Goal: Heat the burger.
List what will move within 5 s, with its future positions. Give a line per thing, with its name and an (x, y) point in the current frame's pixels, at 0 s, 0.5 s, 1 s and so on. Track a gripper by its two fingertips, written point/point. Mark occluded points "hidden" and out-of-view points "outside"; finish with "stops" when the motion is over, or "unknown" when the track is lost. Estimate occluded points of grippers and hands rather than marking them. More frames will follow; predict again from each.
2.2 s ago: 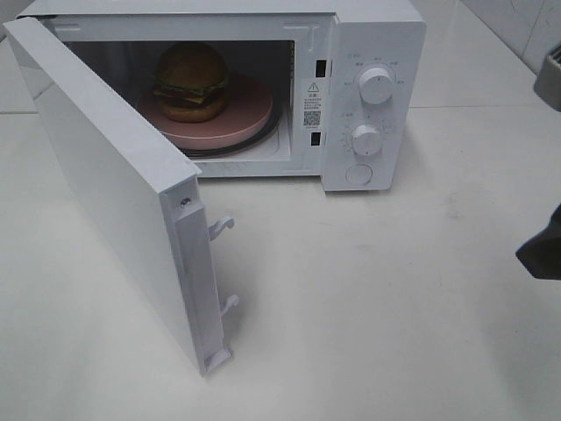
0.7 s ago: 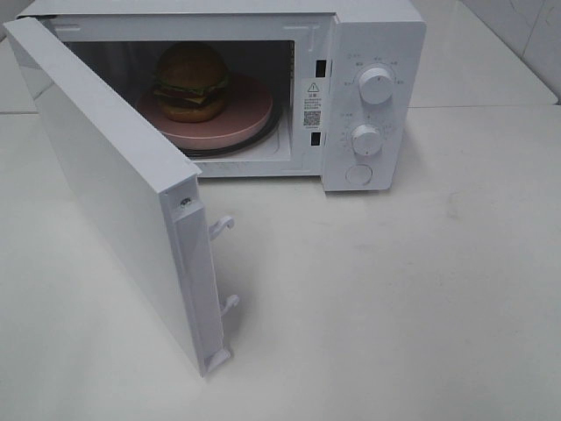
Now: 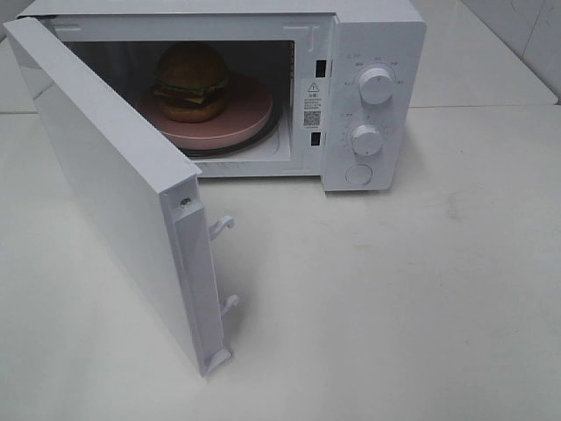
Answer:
white microwave door: (124, 182) (124, 182) (124, 182) (124, 182) (124, 182) (124, 182) (124, 182) (124, 182) (124, 182) (128, 179) (150, 162)

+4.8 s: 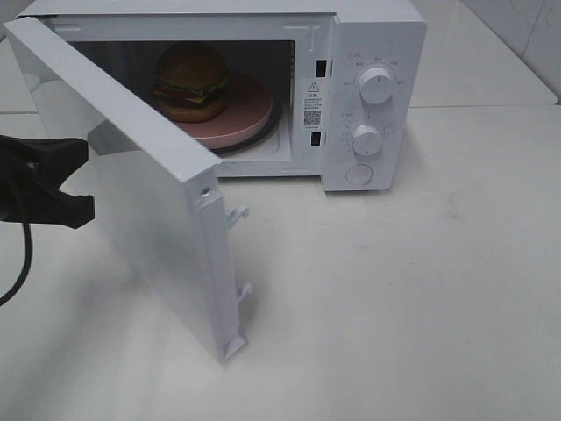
white microwave door: (135, 176) (171, 140) (181, 117) (181, 108) stops
left gripper: (83, 146)/(87, 153) (150, 133)/(155, 139) (205, 113)/(212, 118) (241, 91)/(249, 94) (272, 96)/(281, 100) (270, 105)/(278, 109) (267, 152)/(274, 158) (296, 252)/(290, 265) (202, 247)/(193, 262) (10, 200)/(2, 216) outside

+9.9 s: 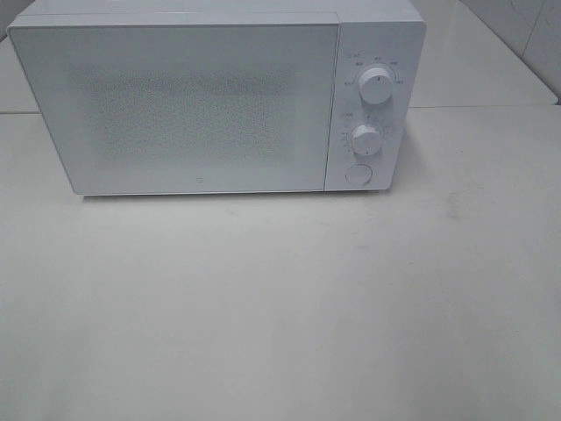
right gripper: outside outside (528, 119)/(559, 117) (482, 141)/(524, 139) (436, 163)/(487, 162) (382, 173)/(437, 173) (356, 156)/(407, 156) (346, 138)/(396, 138) (339, 136)/(387, 136) (339, 135)/(386, 135) (345, 136)/(383, 136)

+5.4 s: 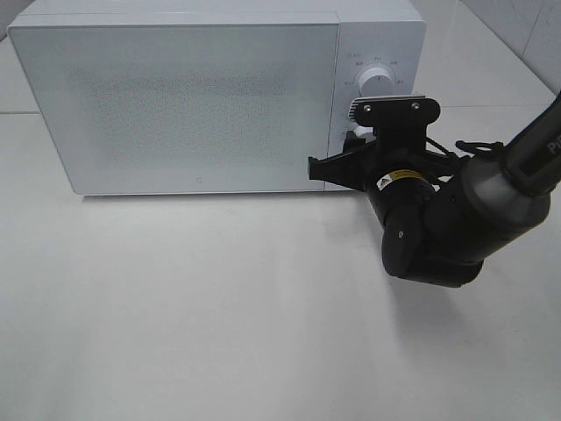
right gripper: (352, 138)/(380, 138) (353, 133)/(378, 144) (359, 128)/(373, 151) (363, 127)/(369, 152) (367, 126)/(365, 152) (367, 125)/(360, 155) (355, 124)/(354, 166) (337, 130)/(350, 176) (329, 154)/(358, 163) (349, 174)/(373, 159) (407, 195)/(425, 175)

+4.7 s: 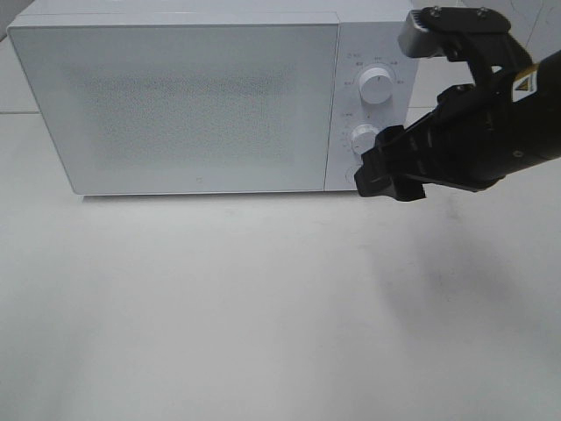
right gripper: (359, 182)/(380, 163) (440, 204)/(454, 183) outside outside outside outside outside outside outside (541, 116)/(559, 114) (520, 117)/(557, 113)

